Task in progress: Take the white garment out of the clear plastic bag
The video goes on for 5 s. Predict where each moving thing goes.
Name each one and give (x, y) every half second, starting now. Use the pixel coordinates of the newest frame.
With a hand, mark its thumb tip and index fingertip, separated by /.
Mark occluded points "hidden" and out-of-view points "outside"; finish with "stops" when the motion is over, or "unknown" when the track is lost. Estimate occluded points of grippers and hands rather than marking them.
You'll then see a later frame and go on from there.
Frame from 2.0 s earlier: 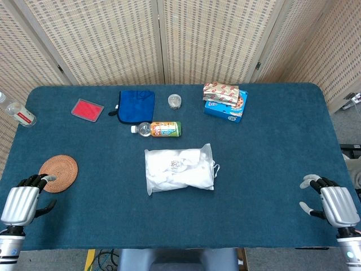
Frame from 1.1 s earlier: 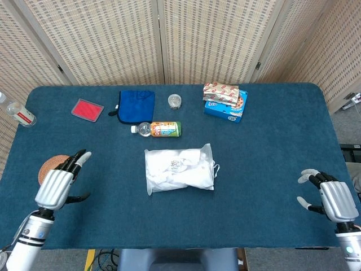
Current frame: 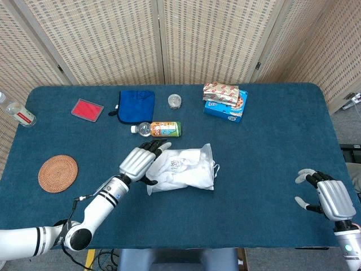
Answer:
white garment: (180, 169) (180, 169) (180, 169) (180, 169) (181, 170) (181, 169) (182, 169) (184, 171) (186, 171) stops
left robot hand: (157, 182)/(171, 143) (162, 190)/(178, 152) (164, 188)/(178, 152) (166, 187)/(180, 152) (167, 186)/(182, 156) (168, 182)/(180, 157) (168, 180)/(179, 160) (168, 182)/(180, 162) (169, 183)/(181, 163) stops
right robot hand: (296, 198)/(296, 182) (296, 198)/(296, 182) (293, 199)/(293, 183) (292, 200)/(292, 185) (289, 200)/(289, 184) (287, 200)/(287, 184) (283, 196)/(283, 180) (276, 187)/(277, 170) (260, 175)/(261, 157) (241, 172)/(240, 153) (226, 171)/(222, 150)

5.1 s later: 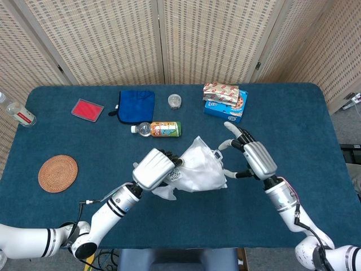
clear plastic bag: (184, 171) (184, 171) (183, 172) (182, 171) (181, 171) (179, 174) (176, 178) (176, 181) (177, 181) (177, 179) (177, 176)
white garment: (188, 171) (187, 172) (186, 172) (184, 171) (184, 171) (182, 174) (179, 179) (178, 181) (179, 181) (179, 178) (179, 175)
left robot hand: (169, 184)/(183, 162) (169, 184)/(182, 162) (168, 183)/(181, 161) (167, 183)/(179, 160) (165, 183)/(177, 160) (162, 186)/(174, 162) (158, 190)/(170, 166) (153, 194)/(169, 164) (149, 196)/(168, 161) (148, 195)/(167, 162) (146, 198)/(165, 170)
right robot hand: (223, 171)/(219, 149) (218, 175)/(212, 150) (214, 179)/(207, 150) (213, 176)/(206, 151) (213, 174)/(206, 152) (211, 174)/(206, 155) (207, 176)/(201, 157) (206, 176)/(200, 158) (207, 173)/(202, 157) (207, 166)/(203, 154) (205, 158)/(202, 151)

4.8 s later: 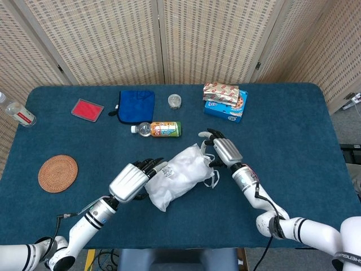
left robot hand: (148, 194)/(168, 163) (145, 203)/(163, 180) (150, 207)/(165, 194) (161, 204)/(170, 197) (167, 203)/(173, 199) (171, 203)/(175, 201) (171, 203)/(175, 202) (171, 203)/(174, 202) (169, 204)/(172, 203) stops

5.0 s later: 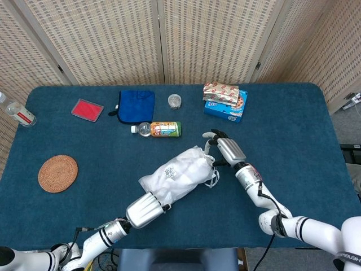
clear plastic bag: (174, 177) (173, 180) (174, 177) (171, 173) (160, 168) (147, 163) (137, 162) stops
white garment: (179, 176) (187, 174) (198, 171) (213, 165) (222, 163) (228, 161) (234, 158) (232, 160) stops
left robot hand: (168, 206)/(170, 205) (154, 204)/(156, 204) (146, 196)/(148, 195) (138, 185)/(140, 184) (125, 173)/(127, 172) (112, 172)/(114, 170) (102, 172)/(104, 171) (103, 175)/(105, 174) (103, 190)/(112, 158) (101, 182)/(103, 148) (97, 181)/(97, 147)
right robot hand: (209, 159)/(206, 153) (223, 156)/(221, 150) (235, 154)/(234, 147) (250, 147)/(249, 141) (263, 145)/(262, 138) (276, 140)/(278, 134) (288, 137)/(288, 130) (281, 141)/(282, 134) (269, 149)/(276, 117) (264, 163)/(268, 125) (263, 178)/(263, 139)

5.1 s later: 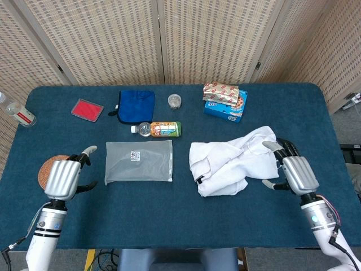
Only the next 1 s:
left robot hand: (96, 182)/(96, 147) (90, 193)/(90, 158) (90, 193)/(94, 161)
right robot hand: (263, 181)/(263, 143) (259, 191)/(259, 154) (254, 189)/(252, 153)

